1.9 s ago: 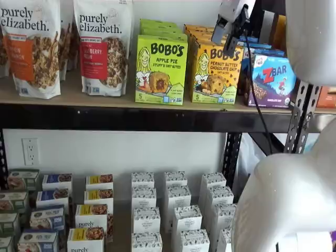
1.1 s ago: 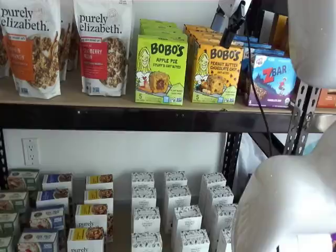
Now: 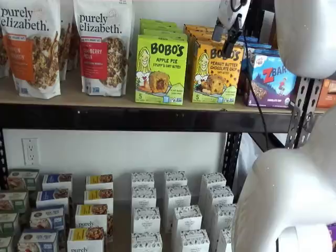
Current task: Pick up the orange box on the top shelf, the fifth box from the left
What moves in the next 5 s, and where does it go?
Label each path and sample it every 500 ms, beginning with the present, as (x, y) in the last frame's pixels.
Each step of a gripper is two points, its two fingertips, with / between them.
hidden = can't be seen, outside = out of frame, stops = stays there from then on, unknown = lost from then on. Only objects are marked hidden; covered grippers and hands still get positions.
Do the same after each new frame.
robot gripper: (226, 56)/(216, 41) (222, 58)/(212, 43) (219, 60)/(209, 45) (217, 63)/(208, 47) (215, 65)/(207, 49) (213, 66)/(206, 51) (212, 67)/(206, 54) (212, 67)/(207, 57) (211, 66)/(207, 58) (210, 65)/(206, 57) (213, 63)/(209, 55)

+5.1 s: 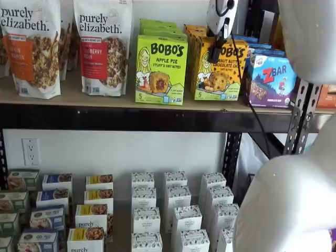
orange Bobo's peanut butter chocolate chip box: (219, 69) (230, 69) (241, 68) (251, 77) (259, 88) (260, 93) (258, 94) (254, 95) (249, 97) (243, 98) (241, 97)
robot gripper: (213, 62)/(209, 55) (224, 61)/(219, 53) (234, 59)/(229, 51) (244, 69)/(238, 60) (251, 78)/(245, 69) (253, 82)/(247, 73) (252, 83)/(245, 74) (249, 83)/(242, 74) (244, 84)/(238, 75) (239, 85)/(234, 76) (237, 87)/(232, 77)

